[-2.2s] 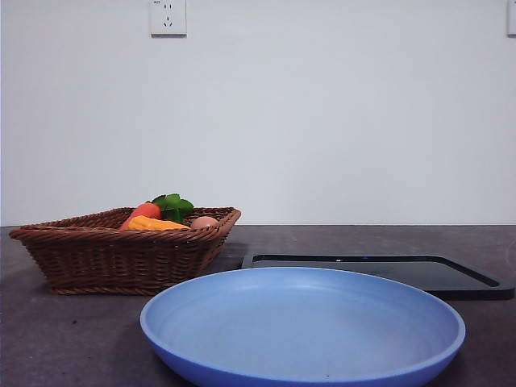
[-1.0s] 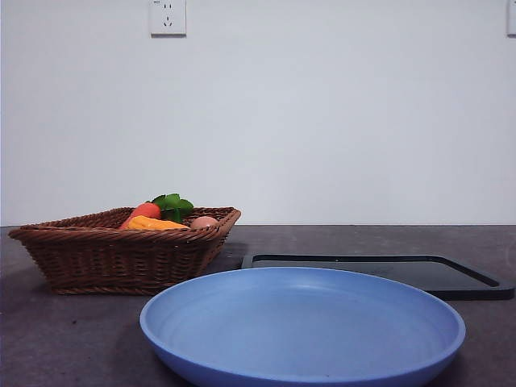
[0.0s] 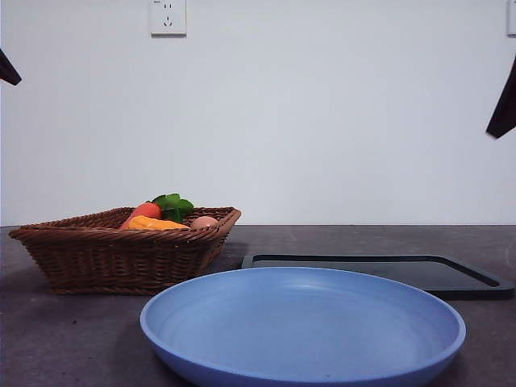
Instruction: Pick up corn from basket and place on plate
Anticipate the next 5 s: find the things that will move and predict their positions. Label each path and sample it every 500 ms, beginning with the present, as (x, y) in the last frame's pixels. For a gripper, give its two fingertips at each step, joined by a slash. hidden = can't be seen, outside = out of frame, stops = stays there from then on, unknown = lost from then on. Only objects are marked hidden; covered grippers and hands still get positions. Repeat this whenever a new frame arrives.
blue plate: (302, 330) (302, 330) (304, 330) (323, 252) (357, 93) (383, 22) (396, 34) (364, 126) (308, 195) (303, 189) (303, 195)
orange-yellow corn cob: (158, 230) (158, 230) (158, 230) (158, 230) (158, 230) (158, 230) (158, 205) (175, 127) (227, 106) (271, 155) (285, 169)
left black gripper: (19, 82)/(0, 121) (20, 79)/(0, 119) (24, 75)/(0, 115) (69, 84)/(29, 125) (146, 145)/(93, 177) (178, 213)/(124, 230) (181, 210)/(131, 219) (205, 134)/(155, 139) (267, 113)/(202, 112) (316, 163)/(248, 167) (332, 172)/(254, 186)
right black gripper: (490, 135)/(514, 160) (420, 245)/(459, 266) (394, 299)/(420, 310) (412, 225)/(421, 232) (451, 81)/(460, 89) (482, 23)/(491, 31) outside (455, 108)/(462, 115) (395, 185)/(402, 190) stops

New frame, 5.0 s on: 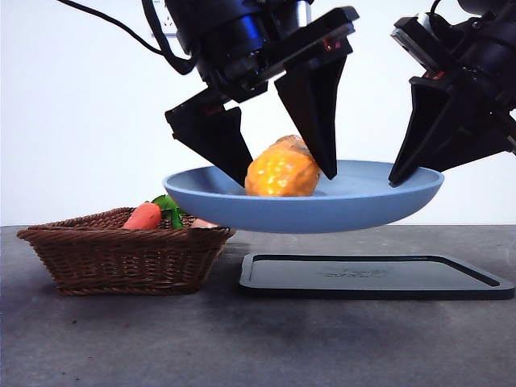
blue plate: (303, 196) (312, 188) (350, 209) (349, 248) (350, 259) stops
orange-yellow corn cob: (283, 169) (341, 165) (384, 197) (376, 239) (377, 251) stops
left black gripper: (332, 177)/(253, 190) (335, 55)/(265, 88) (319, 0)/(252, 17) (306, 0)/(240, 0) (306, 0)/(239, 0) (305, 0)/(238, 1) outside outside outside outside outside
right black gripper: (393, 185)/(399, 189) (400, 181)/(408, 187) (435, 200)/(442, 206) (425, 239)/(431, 244) (434, 206)/(451, 215) (447, 139)/(479, 156) outside outside outside outside outside

